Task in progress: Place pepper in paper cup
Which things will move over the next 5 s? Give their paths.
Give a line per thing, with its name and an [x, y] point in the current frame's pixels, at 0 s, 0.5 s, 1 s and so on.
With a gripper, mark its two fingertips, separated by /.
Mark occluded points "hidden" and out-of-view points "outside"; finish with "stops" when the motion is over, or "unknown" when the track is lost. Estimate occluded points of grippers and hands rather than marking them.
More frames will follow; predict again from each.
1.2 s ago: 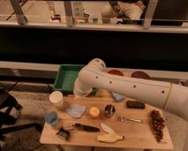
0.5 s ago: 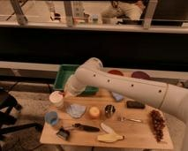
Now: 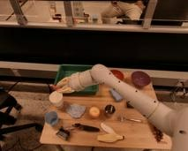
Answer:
small red pepper: [55, 87] [49, 88] [43, 89] [38, 89] [34, 94] [36, 95] [39, 95] [41, 95] [42, 94] [45, 94] [47, 93]
robot's right gripper: [57, 88]/[57, 86] [48, 86]/[48, 84] [43, 88]/[43, 85] [39, 91]/[39, 89] [35, 96]/[34, 94] [36, 99]/[35, 97] [41, 97]/[40, 95] [43, 95]/[43, 93] [44, 96]/[44, 94] [46, 95]/[46, 93] [48, 96]/[48, 90]

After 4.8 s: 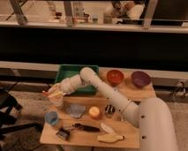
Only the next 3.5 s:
small red pepper: [47, 94] [47, 92] [56, 100] [57, 99] [57, 99] [57, 98] stops
robot's right gripper: [48, 95]/[47, 93] [48, 99]/[47, 86] [49, 102]/[47, 83] [48, 101]/[46, 83] [49, 96]/[49, 87] [53, 91]/[53, 90] [55, 92]/[55, 89] [56, 92]/[56, 89]

